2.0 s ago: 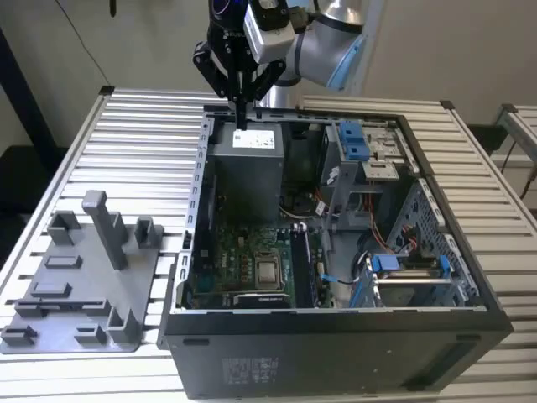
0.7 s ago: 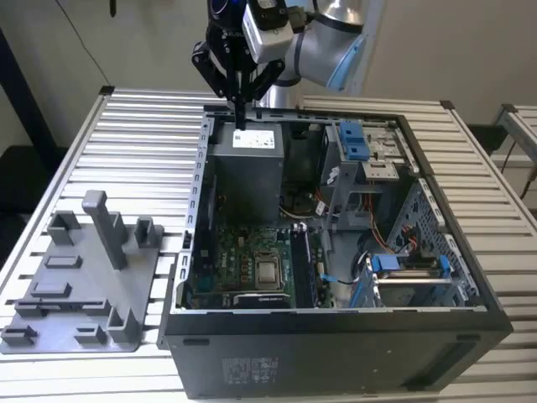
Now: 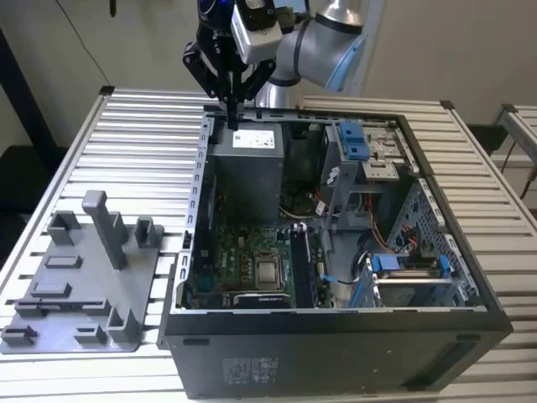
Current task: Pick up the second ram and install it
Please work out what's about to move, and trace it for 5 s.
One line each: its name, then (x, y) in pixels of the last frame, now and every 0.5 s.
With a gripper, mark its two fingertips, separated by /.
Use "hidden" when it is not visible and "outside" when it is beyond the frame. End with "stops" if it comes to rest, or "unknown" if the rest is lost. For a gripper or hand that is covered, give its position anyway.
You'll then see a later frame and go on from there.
black robot gripper: (231, 129)/(236, 130) (224, 131)/(229, 131) (215, 132)/(221, 132) (202, 134)/(208, 134) (189, 135)/(195, 136) (177, 136)/(183, 137) (167, 137)/(172, 138) (156, 139)/(162, 139) (149, 139)/(154, 140) (140, 140)/(146, 141) (131, 141)/(137, 142)

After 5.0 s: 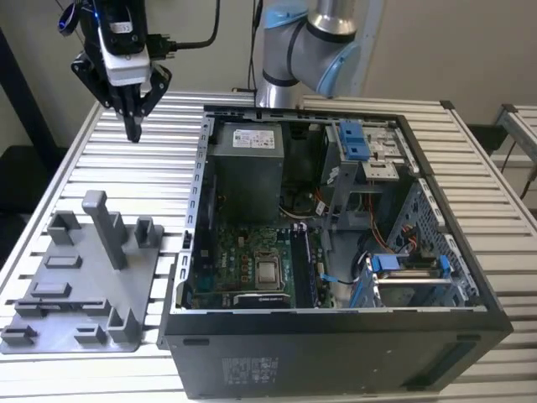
black robot gripper: (131, 141)/(137, 142) (121, 141)/(127, 143) (112, 142)/(118, 143) (101, 143)/(107, 145) (90, 144)/(96, 146) (86, 148)/(92, 149) (83, 151)/(89, 152) (78, 153)/(84, 154) (73, 154)/(79, 154) (69, 155)/(74, 155) (65, 155)/(71, 156)

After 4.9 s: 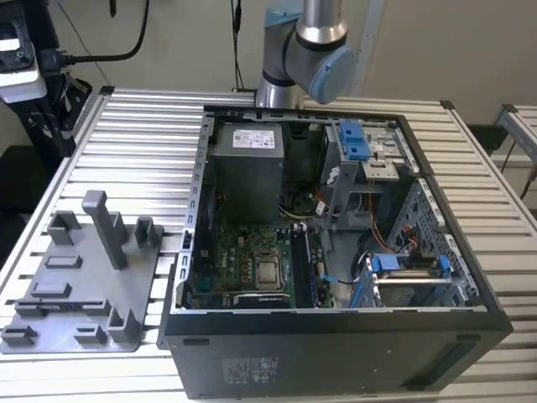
black robot gripper: (65, 155)/(71, 156) (64, 156)/(70, 156) (64, 156)/(70, 157) (59, 164)/(65, 164) (53, 172)/(59, 173) (47, 182)/(53, 183) (42, 192)/(48, 193) (37, 201)/(43, 202) (32, 210)/(38, 211) (26, 218)/(32, 219) (24, 221)/(30, 222)

